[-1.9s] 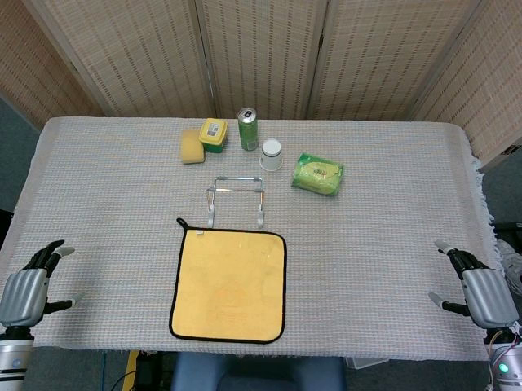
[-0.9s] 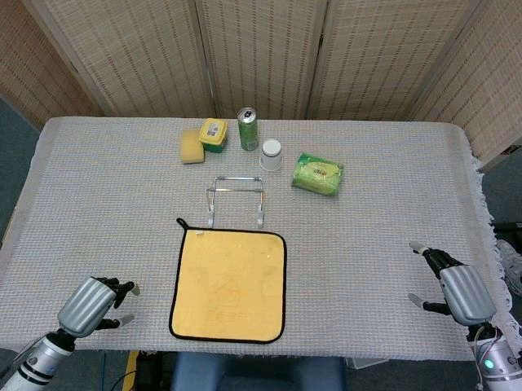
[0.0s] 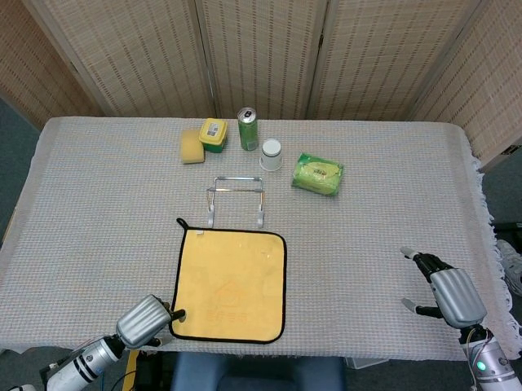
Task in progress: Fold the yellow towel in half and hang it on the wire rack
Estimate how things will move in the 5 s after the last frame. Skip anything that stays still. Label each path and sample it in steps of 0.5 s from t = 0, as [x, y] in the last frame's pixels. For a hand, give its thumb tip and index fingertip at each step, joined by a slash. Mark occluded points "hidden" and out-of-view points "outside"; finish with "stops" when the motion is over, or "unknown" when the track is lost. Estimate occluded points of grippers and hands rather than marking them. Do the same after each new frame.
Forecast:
yellow towel with dark backing: [229, 284] [229, 284] [229, 284] [230, 284] [230, 284] [230, 284] [230, 284] [230, 284] [229, 281] [231, 272] [231, 264]
left hand: [170, 340]/[183, 319] [175, 339]/[187, 320] [177, 334]/[187, 317] [179, 330]/[187, 317] [181, 328]/[189, 318] [181, 329]/[188, 319] [180, 329]/[187, 319] [178, 328]/[184, 318] [174, 326]/[180, 315] [176, 305]/[181, 294] [184, 280]/[187, 269]
right hand: [402, 300]/[400, 248] [405, 301]/[404, 249] [407, 301]/[407, 250] [402, 303]/[401, 251] [363, 312]/[351, 270] [310, 332]/[292, 307] [287, 339]/[271, 322] [279, 337]/[266, 325] [274, 333]/[267, 326] [274, 318]/[271, 308] [275, 294]/[274, 285]

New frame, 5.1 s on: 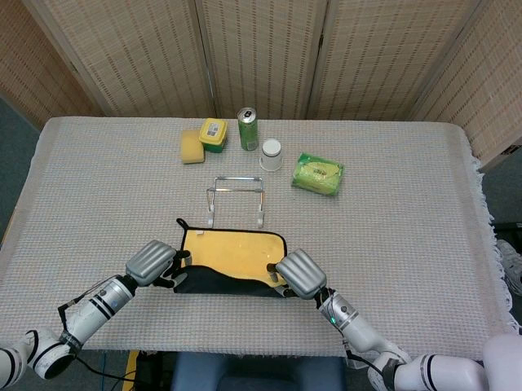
yellow towel with dark backing: [232, 263] [232, 260] [234, 257] [233, 255] stops
left hand: [186, 275]/[188, 264] [191, 259]/[193, 248] [193, 248]/[196, 235] [189, 243]/[194, 224] [177, 243]/[185, 203] [163, 246]/[169, 203] [157, 252]/[162, 208] [150, 252]/[155, 207] [148, 254]/[153, 209] [147, 255]/[151, 210] [146, 256]/[149, 212]
right hand: [276, 288]/[275, 280] [279, 272]/[278, 264] [279, 260]/[279, 252] [277, 254]/[277, 247] [275, 251]/[273, 242] [272, 246]/[265, 232] [277, 249]/[260, 214] [285, 256]/[274, 242] [285, 259]/[275, 249] [281, 259]/[271, 250] [276, 259]/[268, 249]

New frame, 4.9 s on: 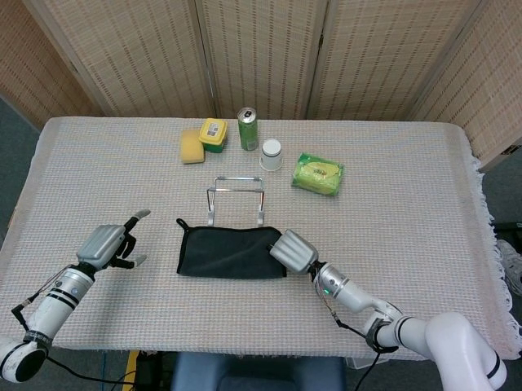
yellow towel with dark backing: [232, 253] [232, 253] [228, 251] [237, 240] [246, 220] [239, 200] [235, 189] [232, 189] [230, 188] [233, 202] [233, 206]
left hand: [146, 257]/[150, 212] [144, 256]/[147, 211] [139, 254]/[141, 208] [136, 254]/[139, 206] [133, 254]/[136, 207] [129, 256]/[131, 209] [125, 257]/[125, 211] [122, 258]/[121, 212] [119, 258]/[117, 212] [116, 254]/[113, 208] [105, 247]/[102, 204]
right hand: [277, 259]/[268, 249] [272, 257]/[264, 249] [269, 253]/[261, 244] [257, 228]/[248, 217] [247, 197]/[239, 184] [236, 168]/[230, 155] [229, 151]/[226, 137] [225, 147]/[220, 133] [226, 145]/[217, 119] [239, 146]/[222, 108] [267, 171]/[248, 133]

